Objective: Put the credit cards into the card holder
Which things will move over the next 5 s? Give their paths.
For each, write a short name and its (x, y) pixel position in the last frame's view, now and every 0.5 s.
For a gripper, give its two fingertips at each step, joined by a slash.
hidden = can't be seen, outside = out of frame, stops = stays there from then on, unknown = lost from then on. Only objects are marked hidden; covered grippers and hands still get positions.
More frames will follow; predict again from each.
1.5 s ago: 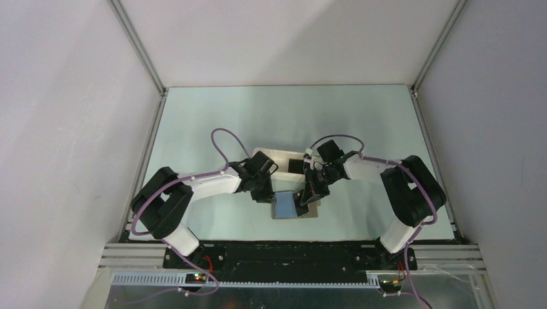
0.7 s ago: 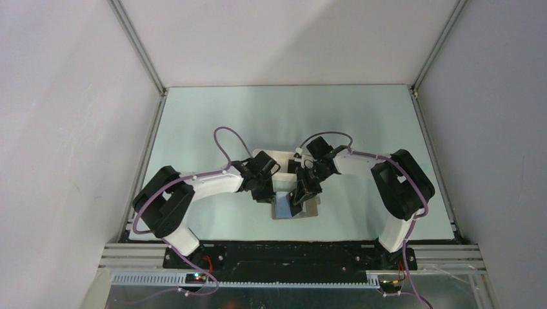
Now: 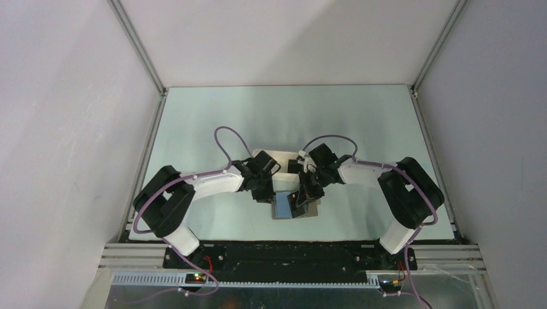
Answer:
black credit card: (297, 204) (295, 203) (293, 202) (294, 202) (292, 205) (289, 208) stops
robot's right gripper: (298, 205)/(298, 205) (296, 202)/(296, 202) (293, 202)/(293, 202) (286, 200)/(297, 201) (280, 202)/(295, 203) (276, 209)/(292, 212) (284, 213)/(300, 214) (281, 212)/(288, 213) (284, 212)/(298, 211) (298, 216)/(301, 216) (298, 216)/(298, 216)

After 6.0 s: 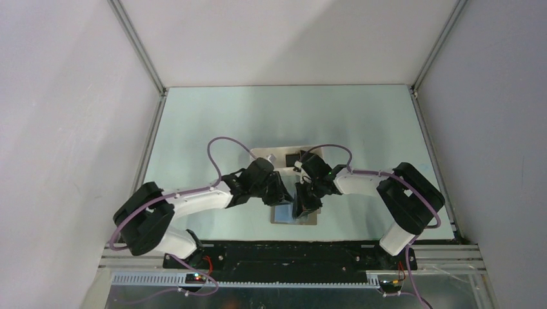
robot's left gripper: (290, 201)/(293, 200) (296, 203)/(298, 202) (304, 208)/(307, 208) (307, 207)/(313, 204) (294, 198)/(304, 193) (280, 159)/(289, 154) (292, 152)/(296, 150) (298, 158)/(301, 157) stops
robot's right gripper: (296, 217)/(296, 217) (301, 215)/(301, 215) (310, 205)/(310, 205) (311, 210)/(311, 210) (310, 206)/(310, 206) (315, 155)/(320, 157) (312, 147)/(322, 150) (311, 153)/(318, 154) stops

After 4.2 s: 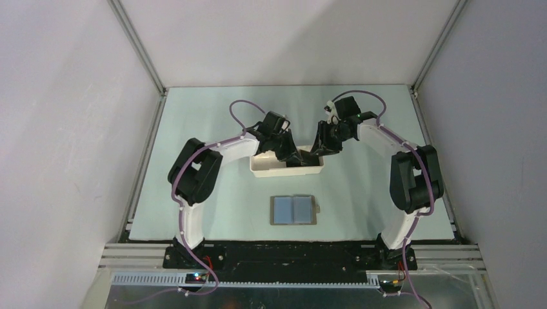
robot's left gripper: (302, 160)/(302, 160) (300, 158)/(300, 158) (299, 158)/(304, 156) (288, 160)/(294, 158) (289, 160)/(292, 159) (289, 160)/(291, 159) (289, 161)/(291, 161) (289, 164)/(289, 164) (289, 165)/(289, 165) (300, 155)/(302, 154) (311, 156)/(315, 155)
robot's right gripper: (312, 153)/(318, 154) (312, 153)/(318, 155) (311, 153)/(319, 155) (304, 153)/(312, 154) (301, 157)/(309, 156) (302, 158)/(306, 157) (309, 156)/(311, 155) (312, 153)/(315, 153) (316, 153)/(324, 153) (320, 151)/(322, 152) (321, 152)/(323, 152)

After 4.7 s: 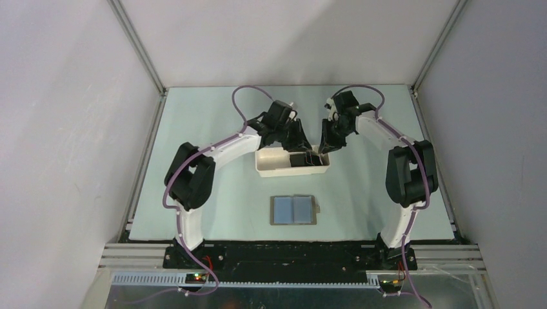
black credit card: (309, 158) (310, 158) (311, 158) (310, 157) (301, 149) (292, 142) (291, 139) (293, 138) (298, 152) (302, 172) (300, 186)
robot's left gripper: (308, 150)/(311, 149) (311, 158)/(315, 157) (313, 161)/(314, 161) (314, 157)/(314, 157) (298, 144)/(298, 144) (282, 143)/(282, 143) (286, 144)/(286, 144) (286, 139)/(286, 139) (276, 153)/(286, 149) (286, 170)/(291, 173) (301, 189)/(302, 190)
robot's right gripper: (320, 152)/(322, 152) (322, 152)/(323, 152) (322, 152)/(323, 152) (322, 151)/(324, 152) (319, 150)/(323, 151) (312, 145)/(325, 151) (307, 134)/(308, 142) (297, 135)/(297, 137) (303, 144)/(303, 144) (308, 186)/(308, 186) (305, 188)/(305, 188)

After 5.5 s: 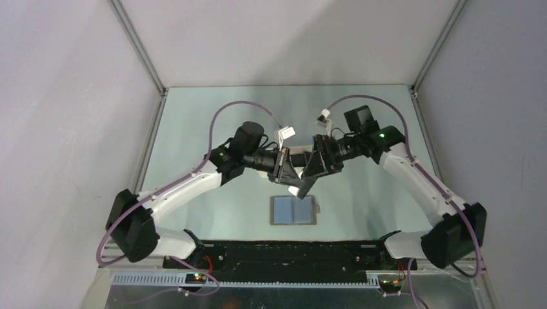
black credit card: (303, 185) (292, 164) (294, 159) (301, 170) (301, 200) (301, 210) (300, 210) (297, 209) (295, 209) stops
robot's left gripper: (303, 184)/(303, 184) (293, 161)/(293, 161) (296, 161)/(296, 161) (280, 176)/(286, 172) (265, 201)/(274, 195) (268, 207)/(273, 204) (271, 207)/(274, 206) stops
robot's right gripper: (302, 177)/(311, 176) (304, 164)/(309, 168) (296, 158)/(296, 159) (303, 169)/(303, 169) (304, 207)/(304, 207) (303, 211)/(303, 211) (302, 210)/(302, 210) (298, 209)/(298, 209) (298, 208)/(298, 208) (296, 209)/(296, 209) (289, 207)/(299, 209)

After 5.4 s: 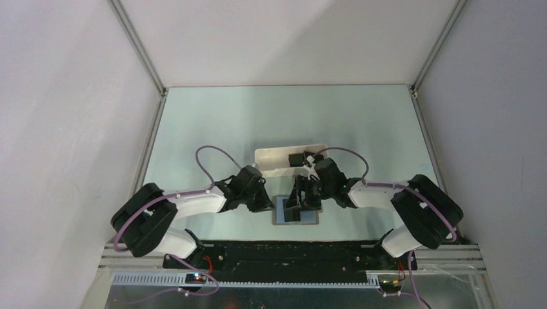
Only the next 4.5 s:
robot's left gripper: (273, 207)/(274, 207) (271, 208)/(271, 208) (264, 184)/(279, 178) (286, 151)/(296, 148) (297, 152)/(301, 150) (303, 158)/(306, 156) (306, 155)/(312, 153) (291, 154)/(297, 152) stops
robot's right gripper: (284, 207)/(296, 210) (276, 210)/(288, 213) (285, 194)/(301, 194) (314, 156)/(324, 160) (319, 149)/(323, 151) (318, 152)/(322, 154) (317, 150)/(322, 152) (307, 155)/(314, 156) stops

